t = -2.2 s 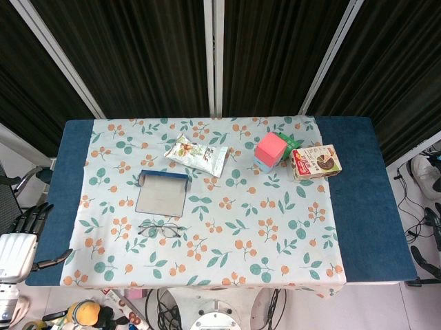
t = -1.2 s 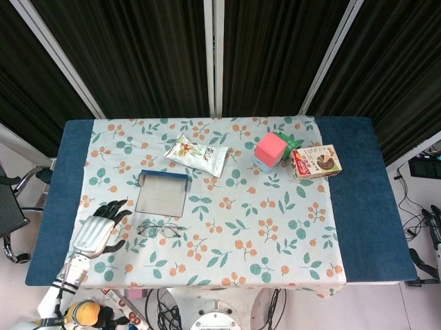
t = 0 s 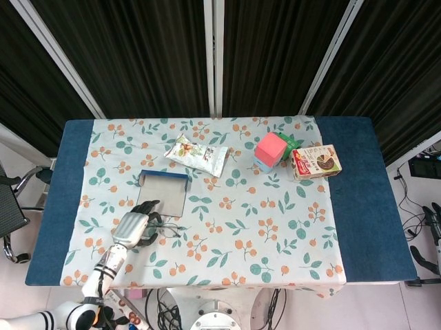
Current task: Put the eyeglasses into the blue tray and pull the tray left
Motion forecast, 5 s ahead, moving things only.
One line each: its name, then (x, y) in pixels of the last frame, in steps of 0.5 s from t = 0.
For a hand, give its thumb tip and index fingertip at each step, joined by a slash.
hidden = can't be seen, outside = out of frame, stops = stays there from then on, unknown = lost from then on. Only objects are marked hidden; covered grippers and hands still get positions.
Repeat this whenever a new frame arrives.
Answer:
thin-framed eyeglasses: (160, 230) (160, 230) (159, 230) (158, 230) (157, 221) (159, 207) (165, 195) (166, 190) (161, 186) stops
left robot hand: (156, 234)/(161, 223) (157, 232)/(160, 224) (158, 229)/(160, 225) (157, 228)/(158, 224) (155, 220)/(155, 216) (157, 207)/(157, 202) (165, 194)/(165, 189) (166, 188)/(167, 183) (162, 183)/(163, 178) (161, 183)/(162, 176) (161, 187)/(165, 169)
right robot hand: (412, 247)/(424, 207) (410, 246)/(422, 207) (410, 245)/(422, 205) (410, 244)/(421, 205) (411, 244)/(423, 204) (415, 243)/(427, 203) (419, 243)/(434, 203) (422, 243)/(437, 203) stops

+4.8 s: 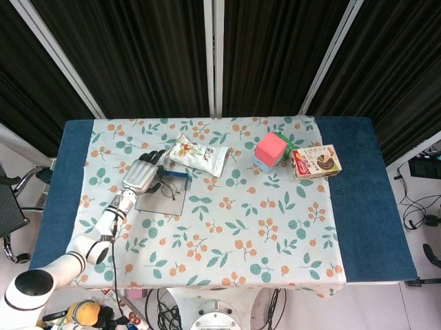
thin-framed eyeglasses: (161, 187) (161, 187) (164, 184) (165, 182) (165, 182) (165, 182) (165, 182) (167, 179) (170, 174) (165, 179) (145, 200)
blue folding glasses case: (162, 191) (162, 191) (162, 191) (162, 191) (162, 191) (162, 191) (162, 191) (164, 187) (168, 179) (164, 181) (143, 201)
left robot hand: (161, 184)/(161, 176) (161, 192)/(172, 157) (166, 188)/(176, 153) (164, 183)/(172, 148) (163, 212)/(173, 179) (147, 224)/(162, 192) (152, 216)/(165, 188) (154, 208)/(163, 190) (156, 196)/(161, 187) (156, 197)/(157, 191) (132, 212)/(135, 206)

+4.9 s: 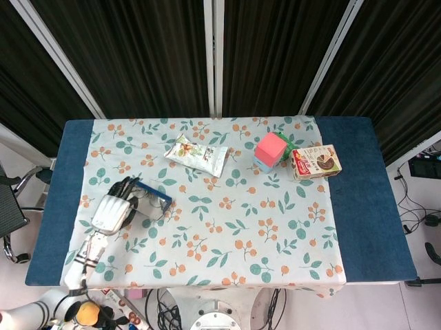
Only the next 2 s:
thin-framed eyeglasses: (148, 197) (134, 212) hidden hidden hidden
blue folding glasses case: (146, 199) (132, 210) (134, 204) (135, 200) (135, 198)
left robot hand: (134, 210)/(136, 206) (124, 219)/(130, 206) (134, 202)/(138, 181) (138, 192)/(146, 165) (127, 202)/(130, 167)

